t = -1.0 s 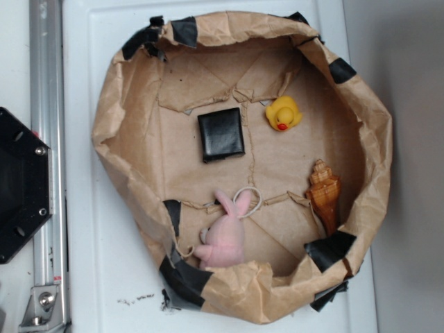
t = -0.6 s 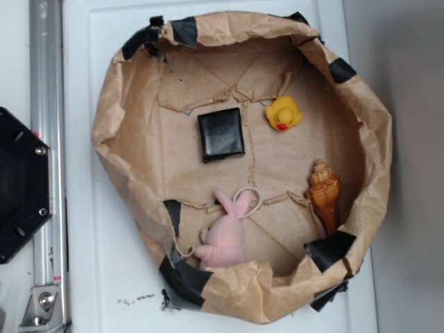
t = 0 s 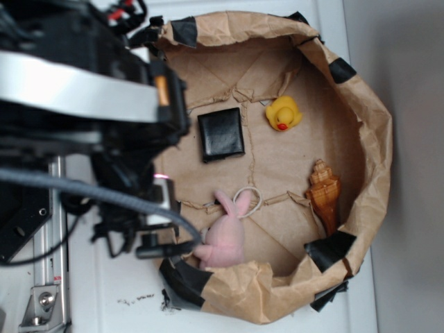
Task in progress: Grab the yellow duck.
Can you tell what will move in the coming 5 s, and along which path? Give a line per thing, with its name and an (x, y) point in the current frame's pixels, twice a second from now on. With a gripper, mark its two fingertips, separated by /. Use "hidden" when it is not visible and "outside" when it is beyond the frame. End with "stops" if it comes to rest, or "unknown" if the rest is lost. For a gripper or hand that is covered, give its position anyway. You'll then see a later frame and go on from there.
black robot gripper: (114, 128)/(173, 125) (199, 126)/(254, 125) (231, 117)/(287, 116) (249, 112)/(307, 109) (265, 119)/(323, 114) (261, 141)/(318, 143) (253, 121)/(309, 121) (248, 112)/(305, 112) (250, 114)/(307, 114) (257, 116)/(314, 116) (262, 122)/(318, 123)

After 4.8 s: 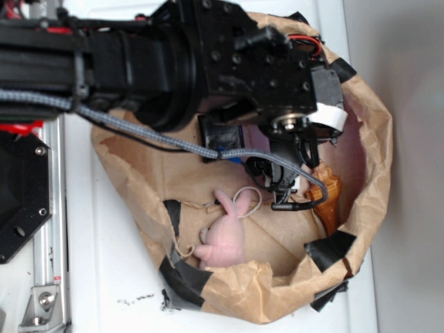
black robot gripper: (262, 122)/(318, 123) (262, 121)/(318, 122) (262, 115)/(318, 117) (261, 109)/(314, 113) (257, 101)/(308, 104) (256, 101)/(306, 102) (269, 111)/(316, 108) (270, 110)/(311, 107) (271, 108)/(302, 109) (264, 103)/(291, 106) (255, 99)/(283, 103)

